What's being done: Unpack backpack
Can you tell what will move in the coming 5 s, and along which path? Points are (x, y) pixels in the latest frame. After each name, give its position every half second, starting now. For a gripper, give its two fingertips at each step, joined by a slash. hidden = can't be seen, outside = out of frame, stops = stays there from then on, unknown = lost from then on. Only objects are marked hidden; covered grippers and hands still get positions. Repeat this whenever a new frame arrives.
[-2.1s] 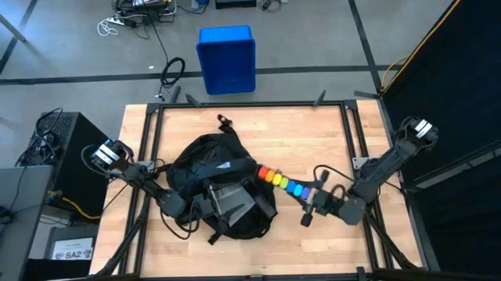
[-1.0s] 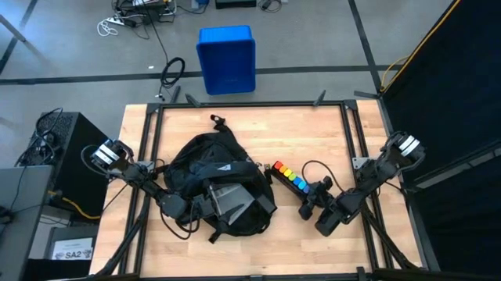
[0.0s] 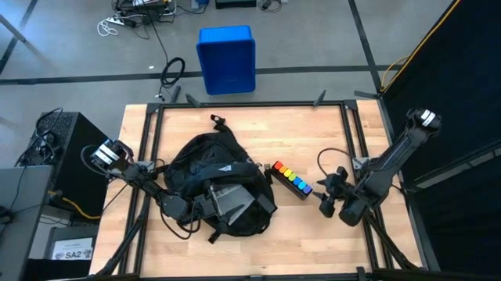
black backpack: (219, 183) (219, 183) (219, 183) (218, 181) (214, 182) (213, 187) (213, 186) (214, 181) (214, 175) (215, 170) (215, 170)
long black organizer lid: (258, 194) (258, 194) (258, 194) (258, 192) (256, 192) (251, 206) (245, 211) (238, 204) (238, 209) (247, 233) (255, 222)
robot's left gripper: (238, 185)/(245, 203) (237, 180)/(245, 198) (237, 179)/(245, 197) (237, 182)/(245, 199) (230, 192)/(237, 210) (227, 197)/(233, 216) (227, 226)/(226, 247) (229, 235)/(226, 254) (230, 249)/(221, 267) (228, 242)/(223, 260) (229, 225)/(233, 237)
robot's right gripper: (313, 192)/(317, 183) (301, 223)/(299, 211) (274, 231)/(272, 221) (271, 215)/(270, 207) (267, 210)/(267, 210) (259, 232)/(259, 232) (259, 260)/(259, 260) (245, 237)/(245, 237) (233, 211)/(233, 211) (265, 253)/(265, 253) (276, 251)/(276, 251)

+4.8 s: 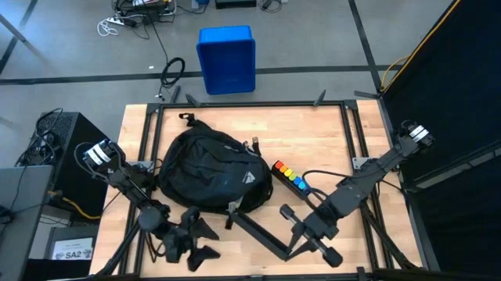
long black organizer lid: (259, 233) (249, 206) (246, 200) (247, 204) (248, 208) (249, 212) (246, 222) (243, 236) (248, 244) (254, 247) (259, 204)
robot's left gripper: (219, 238)/(221, 254) (242, 219)/(246, 225) (243, 214)/(249, 219) (248, 190)/(254, 196) (247, 190)/(251, 194) (249, 194)/(253, 198) (243, 212)/(245, 216) (241, 222)/(244, 226) (250, 214)/(253, 220) (255, 235)/(252, 242) (258, 195)/(255, 202)
robot's right gripper: (284, 260)/(284, 260) (264, 232)/(264, 232) (261, 227)/(261, 227) (263, 231)/(263, 231) (265, 234)/(265, 234) (268, 238)/(266, 236) (268, 235)/(263, 227) (270, 231)/(264, 219) (282, 214)/(280, 204) (294, 215)/(293, 205) (301, 230)/(300, 222)

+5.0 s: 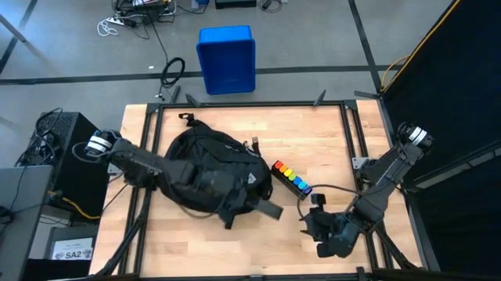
long black organizer lid: (259, 204) (271, 184) (277, 179) (278, 174) (279, 172) (279, 172) (283, 176) (290, 178) (294, 177) (291, 176) (290, 175)
robot's left gripper: (258, 195)/(255, 202) (270, 177)/(266, 183) (275, 172)/(271, 177) (271, 164)/(267, 170) (270, 164)/(267, 170) (266, 160)/(262, 168) (263, 159)/(259, 167) (258, 153)/(254, 161) (254, 157)/(251, 164) (254, 154)/(252, 161) (249, 163)/(247, 169)
robot's right gripper: (301, 230)/(300, 222) (298, 204)/(300, 199) (289, 200)/(293, 189) (278, 178)/(287, 163) (277, 175)/(281, 168) (282, 178)/(286, 171) (287, 186)/(291, 180) (299, 188)/(304, 183) (302, 189)/(307, 184) (294, 186)/(299, 181) (294, 185)/(299, 180)

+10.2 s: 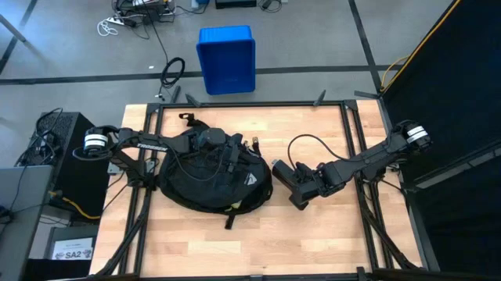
robot's left gripper: (253, 164)/(251, 170) (253, 164)/(251, 170) (253, 163)/(251, 170) (245, 166)/(244, 172) (239, 180)/(236, 187) (231, 174)/(229, 182) stops
robot's right gripper: (300, 191)/(306, 184) (301, 191)/(308, 182) (301, 183)/(308, 174) (299, 186)/(304, 178) (298, 204)/(303, 196) (298, 204)/(303, 194) (303, 200)/(309, 191) (303, 199)/(310, 189) (303, 199)/(310, 189) (295, 190)/(304, 180) (296, 185)/(301, 180)

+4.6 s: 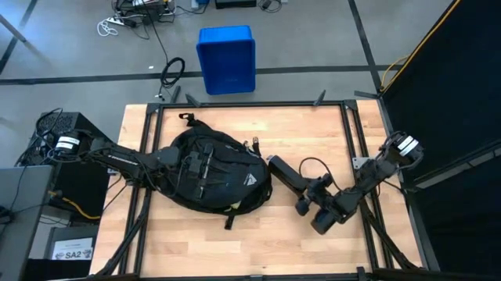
rainbow pill organizer: (289, 177) (291, 173) (308, 152) (315, 143) (318, 140) stops
long black organizer lid: (289, 174) (291, 170) (308, 149) (315, 140) (319, 137) stops
robot's right gripper: (294, 188)/(303, 179) (296, 185)/(301, 180) (310, 162)/(316, 159) (318, 153)/(325, 151) (317, 153)/(324, 152) (318, 153)/(325, 152) (317, 159)/(326, 157) (317, 165)/(325, 163) (318, 182)/(325, 180) (299, 207)/(301, 201) (251, 206)/(253, 200)

